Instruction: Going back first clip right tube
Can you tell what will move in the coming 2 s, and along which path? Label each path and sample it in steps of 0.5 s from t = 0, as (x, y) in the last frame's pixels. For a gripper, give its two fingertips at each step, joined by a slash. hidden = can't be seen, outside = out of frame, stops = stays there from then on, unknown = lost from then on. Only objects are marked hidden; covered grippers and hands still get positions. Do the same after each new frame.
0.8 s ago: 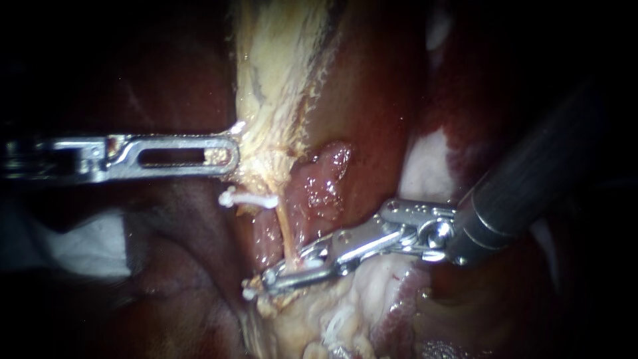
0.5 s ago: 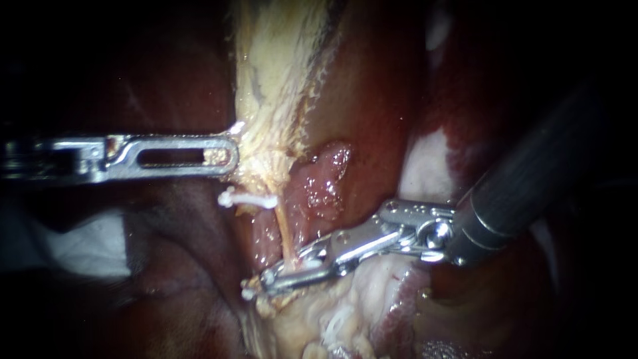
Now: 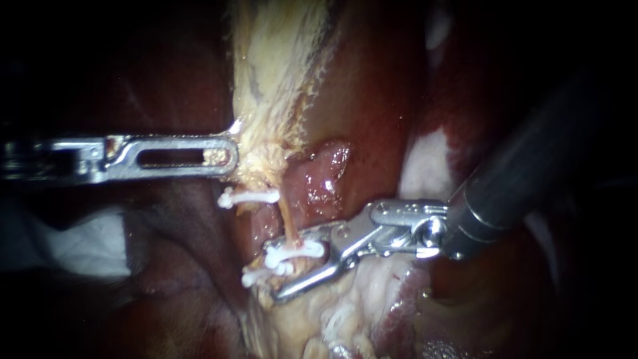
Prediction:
left gripper: (237, 157)/(235, 152) (236, 159)/(234, 154) (236, 160)/(234, 155) (238, 161)/(236, 156) (264, 163)/(262, 157)
right gripper: (266, 247)/(275, 298) (278, 217)/(283, 270) (333, 197)/(342, 257) (401, 174)/(412, 241) (412, 173)/(422, 243)

